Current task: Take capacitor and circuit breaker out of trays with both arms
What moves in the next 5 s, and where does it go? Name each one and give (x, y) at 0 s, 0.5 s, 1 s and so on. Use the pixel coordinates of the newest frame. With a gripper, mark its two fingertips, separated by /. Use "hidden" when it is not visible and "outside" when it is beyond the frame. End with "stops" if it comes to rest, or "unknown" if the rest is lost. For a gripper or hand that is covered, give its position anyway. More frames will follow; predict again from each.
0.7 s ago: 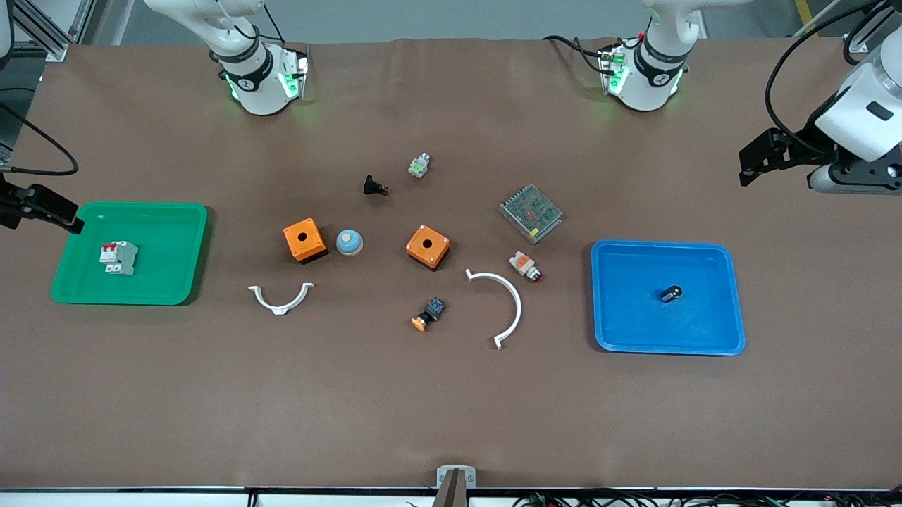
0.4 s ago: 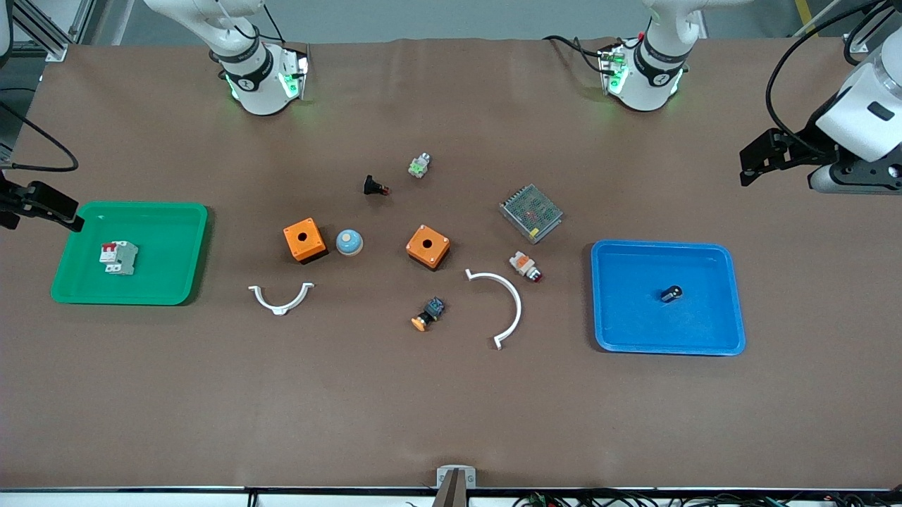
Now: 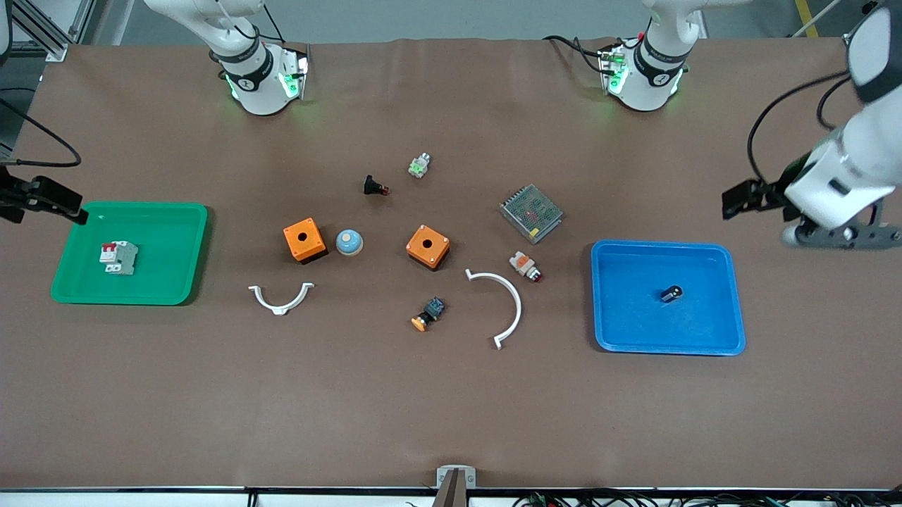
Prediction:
white and red circuit breaker: (118, 258) (118, 258) (118, 258) (118, 258) (118, 258) (118, 259) (114, 258) (123, 257) (226, 258) (344, 260) (364, 252)
small black capacitor: (671, 293) (671, 293) (671, 293) (671, 293) (663, 291) (611, 283) (536, 268) hidden hidden (474, 254) (480, 248)
robot's left gripper: (725, 215)/(781, 217) (689, 269)/(732, 268) (661, 296)/(696, 294) (658, 299)/(676, 298) (658, 299)/(671, 299) (615, 296)/(629, 296) (538, 278)/(552, 276) (485, 262)/(498, 258) (476, 248)/(489, 243) (477, 266)/(512, 251) (574, 279)/(619, 264)
robot's right gripper: (25, 217)/(84, 219) (39, 229)/(87, 232) (37, 246)/(78, 244) (66, 256)/(104, 253) (91, 253)/(125, 250) (106, 253)/(123, 251) (101, 255)/(117, 252) (97, 249)/(116, 247) (224, 257)/(242, 258) (339, 249)/(355, 254) (361, 243)/(377, 246)

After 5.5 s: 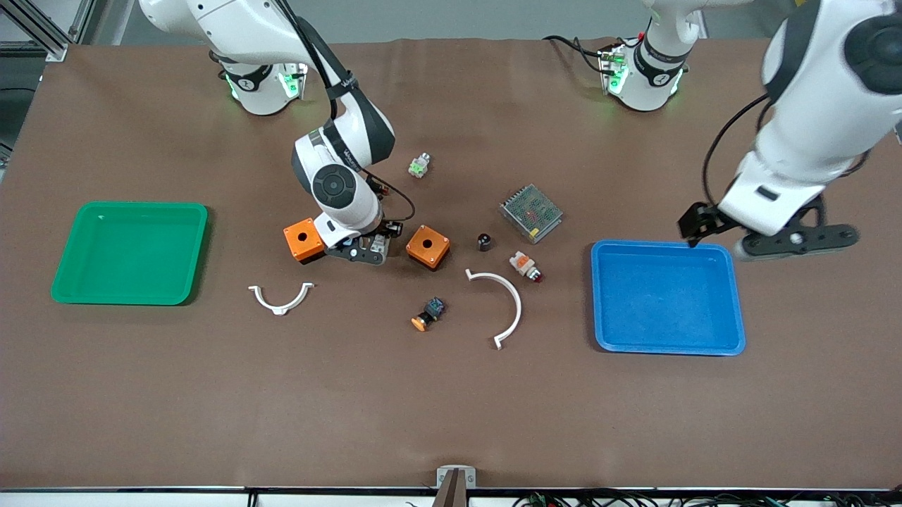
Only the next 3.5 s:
robot's left gripper: (689, 245)/(746, 239) (741, 211)/(803, 209) (760, 187)/(822, 186) (749, 177)/(812, 178) (737, 166)/(799, 168) (733, 165)/(794, 168) stops
robot's right gripper: (372, 231)/(387, 234) (366, 234)/(388, 238) (300, 199)/(342, 205) (152, 181)/(197, 184) (60, 179)/(114, 180) (45, 192)/(101, 195) (40, 191)/(97, 194) (37, 191)/(95, 194)

